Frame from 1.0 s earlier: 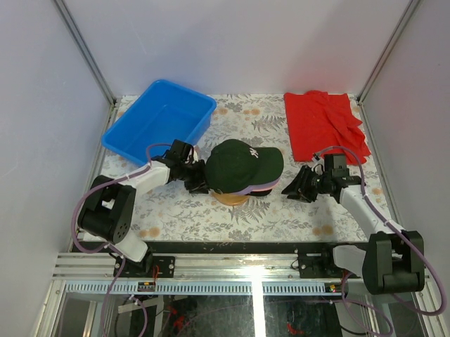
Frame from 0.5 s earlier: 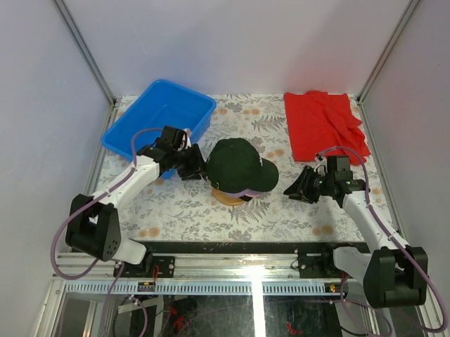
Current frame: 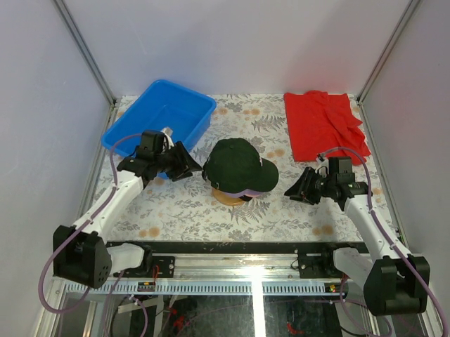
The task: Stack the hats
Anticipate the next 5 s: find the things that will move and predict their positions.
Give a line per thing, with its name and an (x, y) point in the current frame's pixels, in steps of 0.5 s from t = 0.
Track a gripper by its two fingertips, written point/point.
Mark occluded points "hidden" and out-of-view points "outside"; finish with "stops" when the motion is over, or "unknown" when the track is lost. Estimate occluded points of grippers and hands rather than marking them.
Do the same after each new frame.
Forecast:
blue plastic bin: (161, 126) (161, 126) (160, 117) (138, 114) (138, 108) (137, 111) stops
robot's left gripper: (194, 174)/(202, 169) (187, 184)/(187, 184) (177, 167)/(177, 167) (150, 149)/(150, 149) (137, 144)/(137, 144) (135, 132)/(136, 131) (108, 155)/(128, 137) (120, 188)/(142, 176) (126, 184)/(148, 175) (133, 192)/(155, 186) (128, 183)/(152, 178)
robot's right gripper: (285, 194)/(290, 197) (286, 197)/(291, 200) (287, 203)/(293, 207) (288, 202)/(294, 206) (288, 193)/(294, 197) (291, 184)/(297, 187) (289, 176)/(307, 183) (290, 177)/(308, 184) (294, 181)/(314, 189) (295, 176)/(316, 183) (305, 181)/(328, 180)

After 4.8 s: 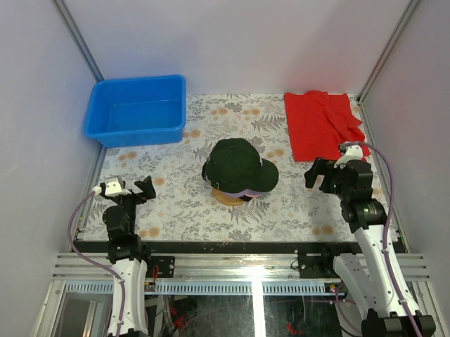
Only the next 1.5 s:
robot's right gripper: (306, 174)/(329, 176) (305, 184)/(328, 183) (316, 185)/(341, 187) unknown

